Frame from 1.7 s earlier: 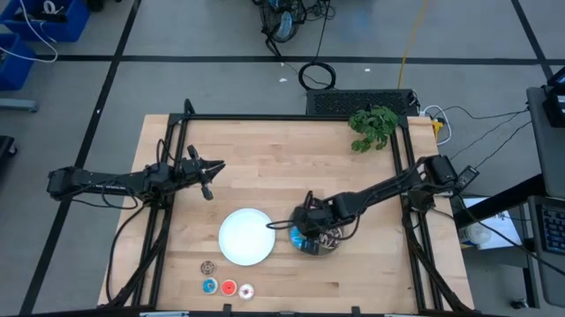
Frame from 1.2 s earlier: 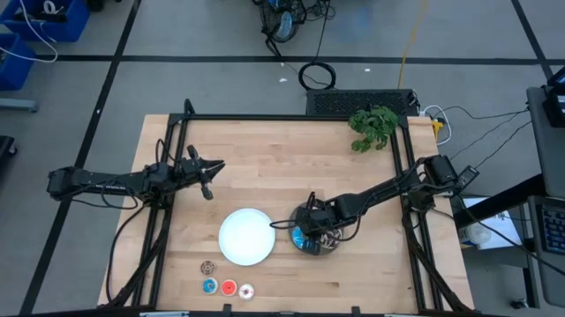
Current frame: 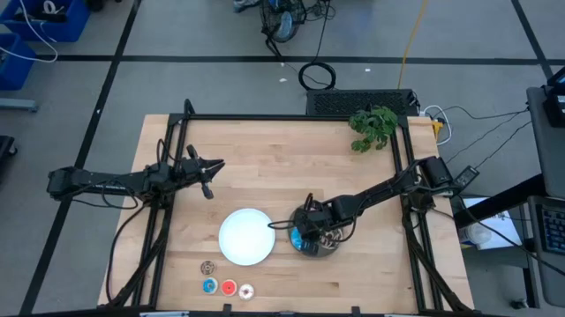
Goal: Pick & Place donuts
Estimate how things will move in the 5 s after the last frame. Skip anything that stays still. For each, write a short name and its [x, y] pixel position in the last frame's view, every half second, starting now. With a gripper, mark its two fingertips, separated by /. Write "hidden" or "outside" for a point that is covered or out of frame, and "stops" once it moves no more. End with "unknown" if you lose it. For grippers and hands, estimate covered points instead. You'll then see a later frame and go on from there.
robot's left gripper: [225, 160]/[226, 163] [225, 160]/[226, 163] [225, 160]/[226, 163] [225, 160]/[226, 163] [224, 159]/[225, 162] [224, 159]/[225, 161] [227, 169]/[228, 171] [227, 181]/[227, 184] [225, 198]/[225, 198] [212, 240]/[212, 241] [211, 250]/[213, 255]
robot's right gripper: [301, 236]/[301, 233] [300, 239]/[302, 231] [298, 239]/[301, 229] [307, 228]/[310, 217] [330, 207]/[332, 197] [336, 200]/[336, 200] [345, 193]/[345, 193] [349, 191]/[349, 191] [347, 192]/[347, 192] [349, 196]/[349, 196] [350, 195]/[350, 195]

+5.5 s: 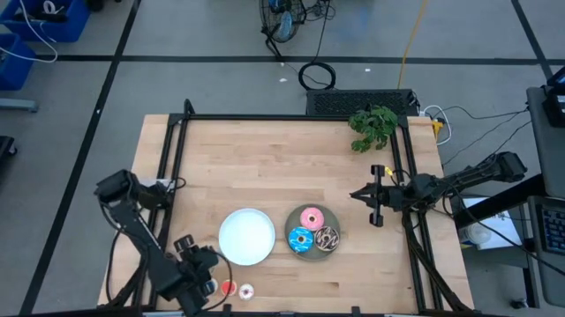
robot's left gripper: [202, 254]/[207, 267] [199, 252]/[205, 267] [202, 253]/[208, 267] [203, 254]/[208, 268] [206, 256]/[211, 270] [211, 261]/[212, 264] [227, 240]/[227, 241] [242, 220]/[242, 220] [245, 221]/[246, 224] [246, 215]/[250, 227] [231, 233]/[234, 246]

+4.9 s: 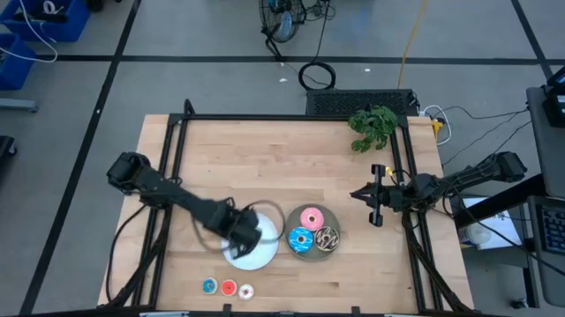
robot's left gripper: [237, 224]/[241, 236] [217, 257]/[222, 270] [213, 261]/[218, 275] [210, 267]/[214, 281] [211, 277]/[213, 291] [210, 274]/[212, 288] [207, 271]/[209, 284] [211, 273]/[212, 286] [215, 274]/[216, 286] [212, 279]/[212, 280] [228, 261]/[228, 262]

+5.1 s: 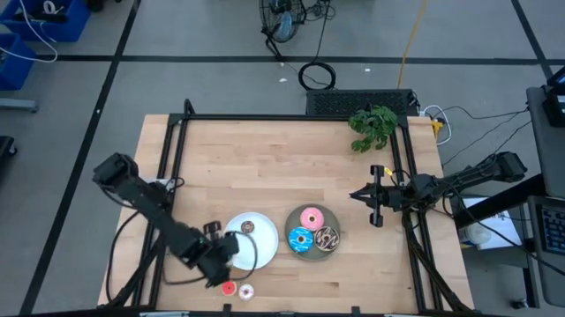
robot's left gripper: [230, 254]/[230, 255] [238, 235]/[239, 236] [237, 242]/[237, 242] [241, 243]/[241, 247] [239, 239]/[242, 252] [232, 229]/[236, 243] [232, 230]/[237, 243] [231, 233]/[235, 243] [236, 239]/[237, 244] [235, 231]/[241, 253] [235, 234]/[240, 250]

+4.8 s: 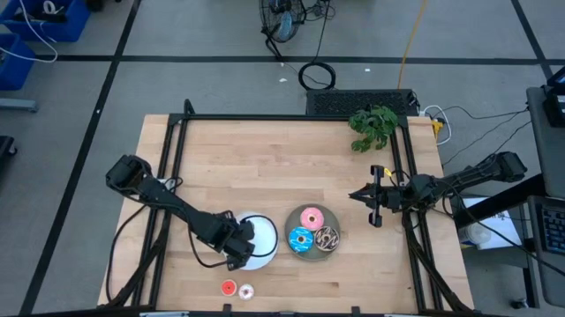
robot's left gripper: [237, 233]/[241, 252] [233, 236]/[237, 250] [234, 230]/[238, 241] [235, 230]/[238, 236] [231, 240]/[235, 246] [231, 242]/[235, 248] [236, 243]/[239, 249] [242, 241]/[245, 248] [247, 244]/[250, 251] [246, 247]/[248, 253] [230, 243]/[231, 251]
robot's right gripper: [349, 196]/[349, 196] [349, 196]/[349, 196] [333, 220]/[333, 220] [293, 250]/[293, 250] [269, 271]/[269, 271] [256, 264]/[256, 264] [252, 260]/[252, 260] [249, 253]/[249, 253] [249, 252]/[249, 252] [250, 253]/[250, 253] [274, 263]/[274, 263]

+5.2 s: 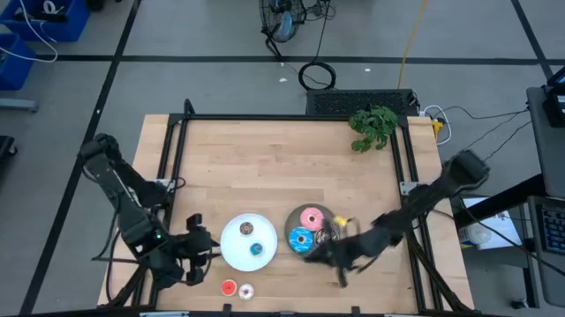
robot's left gripper: [223, 247]/[223, 255] [223, 247]/[223, 255] [225, 240]/[226, 248] [228, 229]/[229, 237] [232, 238]/[233, 246] [236, 267]/[237, 275] [232, 304]/[232, 313] [233, 294]/[233, 303] [230, 292]/[229, 301] stops
robot's right gripper: [301, 258]/[301, 258] [331, 231]/[331, 231] [347, 220]/[347, 220] [364, 203]/[364, 203] stops

